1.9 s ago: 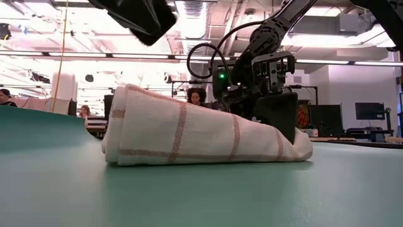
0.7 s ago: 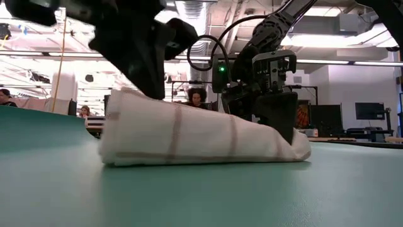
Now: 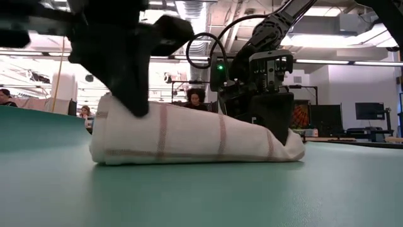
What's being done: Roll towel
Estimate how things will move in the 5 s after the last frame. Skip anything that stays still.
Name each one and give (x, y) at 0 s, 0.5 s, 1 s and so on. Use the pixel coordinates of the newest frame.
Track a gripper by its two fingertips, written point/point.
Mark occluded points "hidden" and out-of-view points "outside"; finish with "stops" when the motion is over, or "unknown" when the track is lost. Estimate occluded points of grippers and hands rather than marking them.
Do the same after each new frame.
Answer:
white towel with red stripes: (185, 135) (181, 134) (181, 134) (182, 138) (183, 142) (184, 144) (184, 144) (181, 146) (176, 146) (178, 145) (180, 144)
robot's left gripper: (144, 116)/(144, 116) (148, 105)/(148, 105) (154, 106)/(154, 106) (125, 158)/(125, 158) (121, 167)/(121, 168) (120, 168)/(120, 168) (122, 169)/(122, 169) (124, 171)/(124, 171) (109, 165)/(109, 165) (112, 162)/(112, 162) (122, 162)/(122, 162)
robot's right gripper: (277, 161)/(277, 165) (275, 161)/(275, 165) (274, 161)/(274, 165) (272, 161)/(272, 164) (260, 144)/(258, 151) (251, 94)/(245, 101) (246, 98)/(243, 101) (241, 145)/(239, 146) (245, 168)/(244, 169) (249, 175)/(249, 176) (241, 166)/(242, 168)

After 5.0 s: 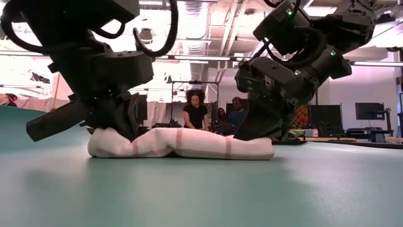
white towel with red stripes: (180, 144) (186, 144) (186, 144) (186, 144) (186, 144) (186, 144) (191, 143) (203, 142) (212, 140) (221, 138) (218, 135)
robot's left gripper: (122, 162)/(122, 162) (127, 163)/(127, 163) (127, 164)/(127, 164) (127, 165)/(127, 165) (130, 165)/(130, 165) (132, 165)/(132, 165) (137, 153)/(137, 153) (148, 86)/(148, 86) (150, 128)/(150, 128) (142, 146)/(142, 146) (146, 143)/(146, 143)
robot's right gripper: (241, 166)/(242, 168) (230, 55)/(228, 59) (258, 95)/(238, 91) (260, 134)/(240, 125) (278, 163)/(258, 150) (265, 180)/(256, 169) (273, 168)/(270, 166) (289, 162)/(286, 161) (291, 162)/(288, 161) (310, 151)/(306, 152) (296, 121)/(294, 125)

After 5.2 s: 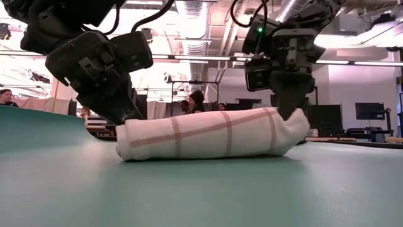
white towel with red stripes: (213, 134) (205, 134) (206, 134) (206, 134) (207, 135) (209, 137) (211, 139) (212, 139) (211, 139) (210, 141) (214, 141)
robot's left gripper: (141, 145)/(141, 145) (136, 148)/(136, 148) (125, 154)/(125, 154) (113, 147)/(113, 147) (170, 78)/(170, 78) (177, 114)/(177, 114) (166, 139)/(166, 139) (160, 147)/(160, 147) (163, 146)/(163, 146) stops
robot's right gripper: (285, 120)/(285, 124) (269, 125)/(271, 128) (252, 125)/(255, 128) (251, 129)/(254, 132) (255, 131)/(258, 134) (255, 131)/(258, 134) (254, 133)/(257, 136) (255, 126)/(262, 133) (238, 83)/(240, 87) (216, 121)/(218, 123) (245, 149)/(247, 151)

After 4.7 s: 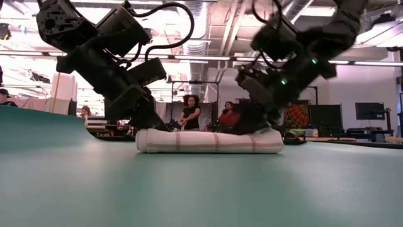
white towel with red stripes: (209, 141) (217, 141) (222, 142) (226, 143) (227, 144) (226, 143) (232, 142) (238, 142) (242, 141) stops
robot's left gripper: (162, 146)/(162, 146) (173, 126)/(173, 126) (179, 114)/(179, 114) (176, 155)/(176, 155) (171, 161)/(171, 161) (171, 160)/(171, 160) (161, 128)/(161, 128) (155, 35)/(155, 35) (116, 49)/(116, 49) (109, 80)/(109, 80) (109, 82)/(109, 82)
robot's right gripper: (229, 137)/(230, 138) (250, 154)/(252, 155) (251, 154)/(252, 155) (259, 160)/(260, 160) (265, 163)/(266, 162) (257, 169)/(258, 169) (262, 138)/(263, 138) (266, 26)/(266, 31) (319, 35)/(318, 38) (327, 63)/(327, 67) (328, 71)/(328, 74)

